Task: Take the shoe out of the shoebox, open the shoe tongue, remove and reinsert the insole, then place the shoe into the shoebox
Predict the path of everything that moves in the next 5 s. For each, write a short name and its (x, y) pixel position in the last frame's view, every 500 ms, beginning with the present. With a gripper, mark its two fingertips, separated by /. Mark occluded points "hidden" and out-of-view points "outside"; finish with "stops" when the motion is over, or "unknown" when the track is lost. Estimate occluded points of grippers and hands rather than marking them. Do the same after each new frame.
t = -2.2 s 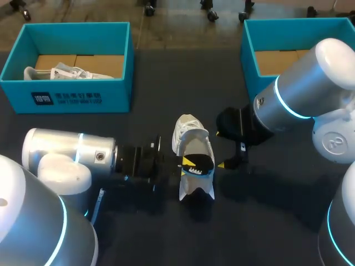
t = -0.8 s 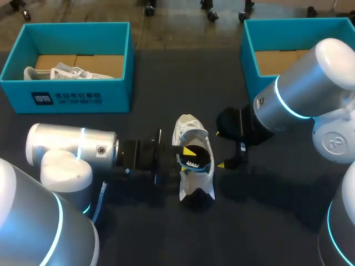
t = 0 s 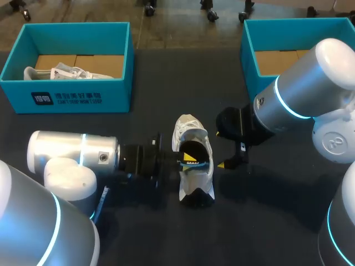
robot's left gripper: (195, 162)/(195, 164) (197, 156)/(197, 162) (193, 154)/(193, 163) (192, 163)/(192, 165) (193, 161)/(193, 162) (194, 155)/(193, 165) (191, 167)/(191, 168) (192, 163)/(192, 164) (195, 155)/(193, 164) (193, 168)/(193, 169) (192, 168)/(191, 168)

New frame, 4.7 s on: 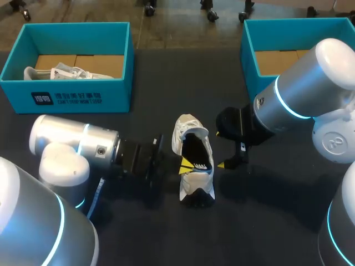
robot's left gripper: (193, 168)/(193, 168) (194, 165)/(193, 168) (195, 161)/(192, 172) (191, 168)/(191, 169) (191, 156)/(188, 166) (193, 136)/(182, 162) (196, 122)/(177, 148) (194, 118)/(169, 139) (195, 119)/(169, 137) (194, 118)/(166, 133) (197, 123)/(166, 134)
robot's right gripper: (221, 166)/(220, 138) (221, 166)/(220, 138) (221, 166)/(220, 138) (221, 166)/(220, 138) (221, 166)/(220, 138) (221, 166)/(220, 138) (221, 166)/(220, 138) (229, 159)/(228, 133) (248, 150)/(247, 124) (273, 135)/(267, 108) (294, 125)/(282, 98)

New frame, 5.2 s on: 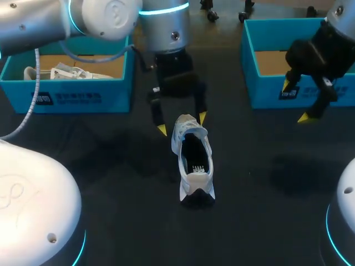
robot's left gripper: (198, 124)/(167, 134) (193, 135)/(175, 140) (192, 152)/(191, 153) (193, 160)/(193, 160) (198, 166)/(197, 166) (197, 168)/(196, 169) (202, 170)/(202, 170) (202, 179)/(202, 179) (203, 174)/(202, 174) (205, 171)/(204, 172) (207, 182)/(207, 182)
robot's right gripper: (301, 121)/(287, 94) (305, 119)/(293, 91) stops

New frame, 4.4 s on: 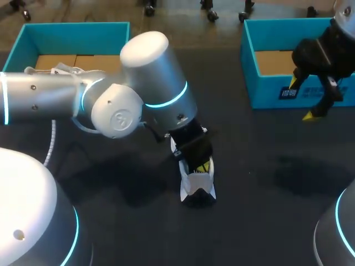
robot's left gripper: (204, 169)/(204, 169) (208, 180)/(207, 180) (203, 184)/(203, 184) (198, 179)/(198, 179) (197, 159)/(196, 159) (198, 150)/(194, 152) (206, 149)/(181, 156) (210, 147)/(182, 154) (210, 138)/(181, 146) (197, 136)/(185, 139) (198, 141)/(184, 145)

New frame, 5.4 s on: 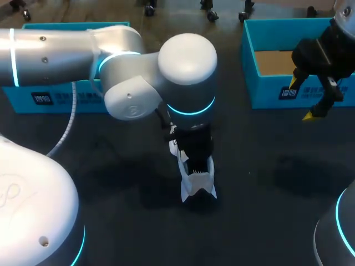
white sneaker: (192, 162) (192, 162) (192, 162) (192, 162) (192, 162) (192, 162) (192, 162) (192, 162) (192, 162) (194, 152) (194, 133)
robot's left gripper: (199, 145)/(186, 149) (199, 147)/(187, 150) (197, 146)/(186, 150) (201, 134)/(183, 154) (199, 132)/(182, 156) (188, 145)/(185, 174) (190, 168)/(195, 198) (197, 180)/(200, 209) (199, 186)/(203, 208) (200, 193)/(201, 198) (199, 172)/(200, 178)

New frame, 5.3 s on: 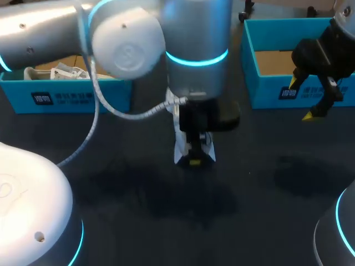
white sneaker: (190, 120) (188, 108) (188, 94) (173, 78) (152, 61) (123, 46) (90, 31) (57, 21) (29, 11) (19, 4) (19, 3)
robot's left gripper: (194, 157)/(195, 163) (192, 146)/(192, 152) (188, 133)/(187, 138) (166, 111)/(164, 115) (137, 92)/(135, 96) (108, 73)/(105, 77) (73, 59)/(71, 63) (34, 46)/(31, 49) (11, 35)/(8, 38) (3, 21)/outside (6, 19)/(3, 22)

